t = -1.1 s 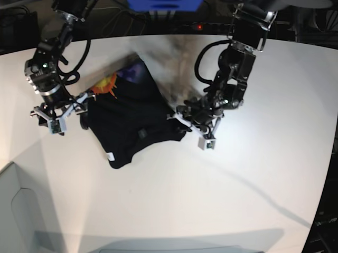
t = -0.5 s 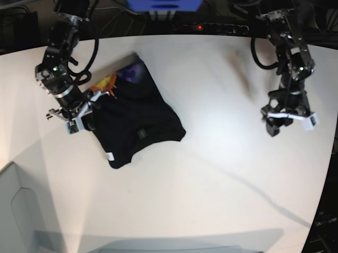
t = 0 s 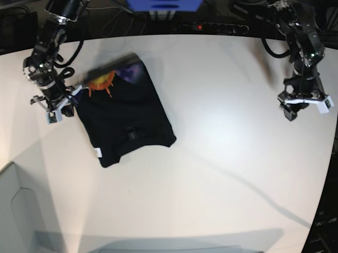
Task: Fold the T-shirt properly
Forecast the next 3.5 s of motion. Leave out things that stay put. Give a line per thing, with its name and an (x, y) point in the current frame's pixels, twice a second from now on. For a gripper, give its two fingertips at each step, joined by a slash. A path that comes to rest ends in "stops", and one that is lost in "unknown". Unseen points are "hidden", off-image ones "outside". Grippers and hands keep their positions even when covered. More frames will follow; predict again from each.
black T-shirt with sun print: (125, 112) (128, 111) (134, 111) stops
robot's left gripper: (303, 109)/(291, 119) (302, 102)/(290, 111) (302, 92)/(290, 100) (299, 78)/(287, 86) (296, 63)/(286, 68) (280, 17)/(280, 17) (245, 6)/(245, 6) (229, 19)/(228, 19)
robot's right gripper: (72, 115)/(72, 115) (84, 91)/(83, 91) (90, 99)/(89, 99) (107, 92)/(106, 92) (94, 97)/(93, 98) (64, 25)/(63, 26) outside (106, 14)/(105, 14)

